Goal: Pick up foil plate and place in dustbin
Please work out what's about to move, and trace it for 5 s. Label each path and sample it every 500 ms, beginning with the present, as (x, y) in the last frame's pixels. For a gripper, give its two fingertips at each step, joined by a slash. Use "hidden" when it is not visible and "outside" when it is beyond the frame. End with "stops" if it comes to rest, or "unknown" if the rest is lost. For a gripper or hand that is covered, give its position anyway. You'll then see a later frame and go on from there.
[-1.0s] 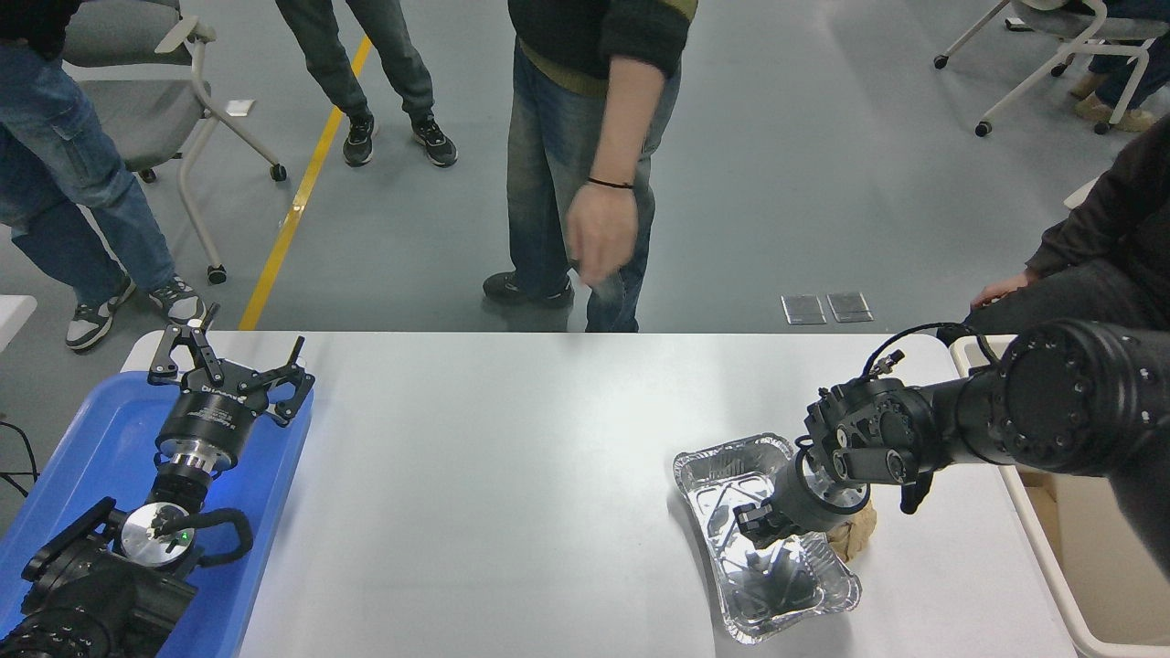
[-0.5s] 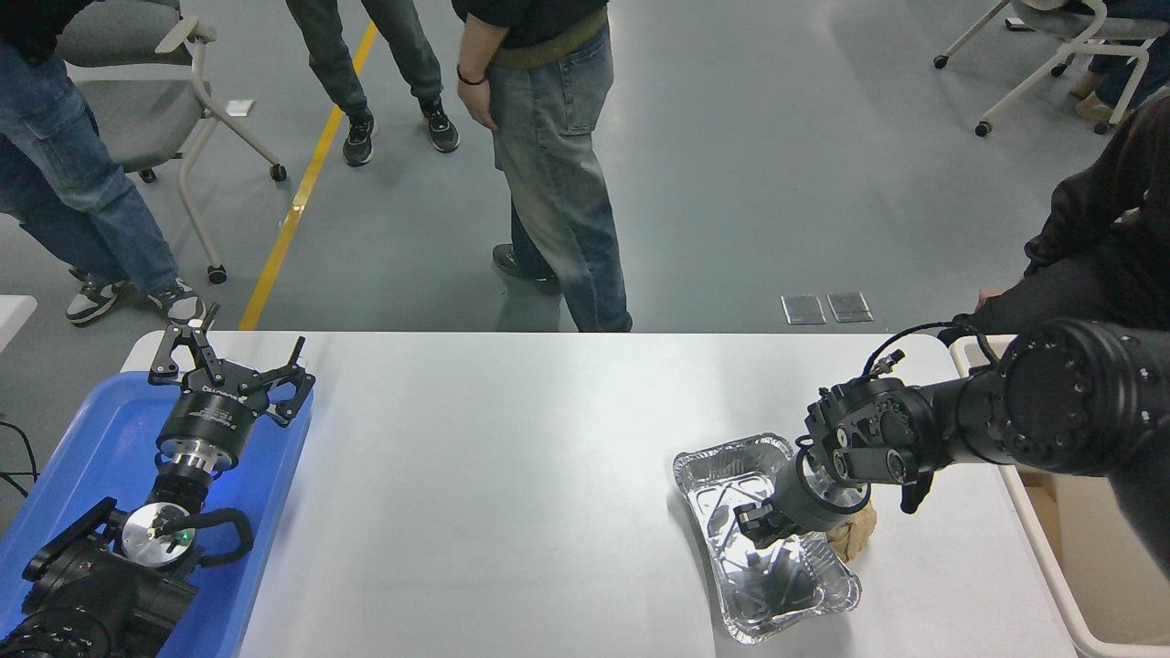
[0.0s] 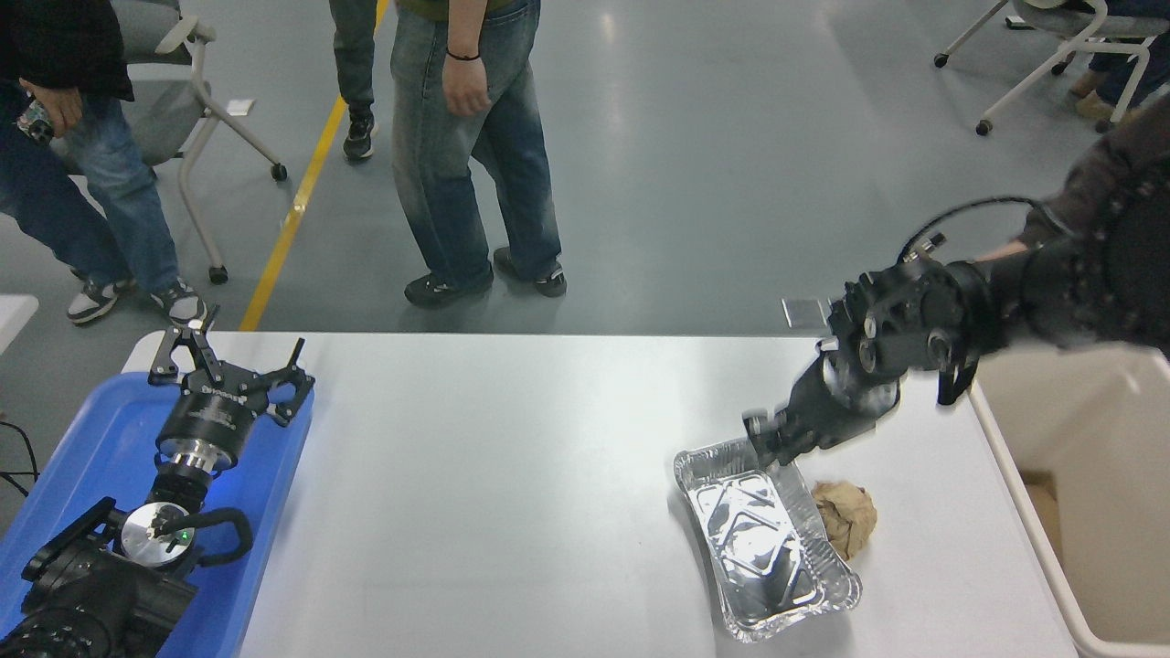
foil tray: (764, 536) (764, 536) (764, 536) (764, 536) (764, 536) (764, 536) (756, 537) (735, 541) (730, 527) (781, 462) (878, 367)
robot's right gripper: (737, 467)/(810, 460) (816, 288)/(912, 287) (872, 241)/(982, 229) (870, 321)/(972, 307) (800, 388)/(878, 375) (771, 449)/(837, 435) (765, 473)/(814, 463) (763, 482)/(764, 482) (761, 480)/(761, 480) (817, 408)/(817, 408) (918, 287)/(918, 287)

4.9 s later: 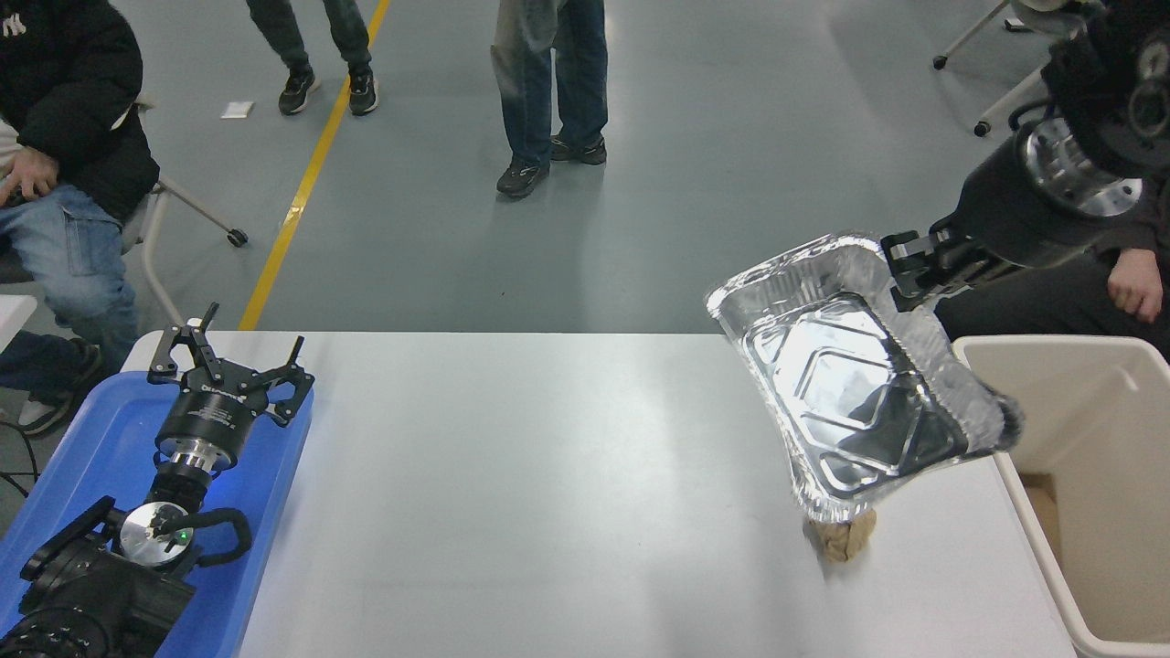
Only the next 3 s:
foil tray: (859, 375) (984, 328) (1108, 343) (1146, 419) (1132, 464) hidden hidden
robot's right gripper: (906, 297)/(906, 297) (1012, 255)/(1012, 255) outside outside (1139, 437)/outside (1101, 426)/outside (933, 399)/(1016, 406)

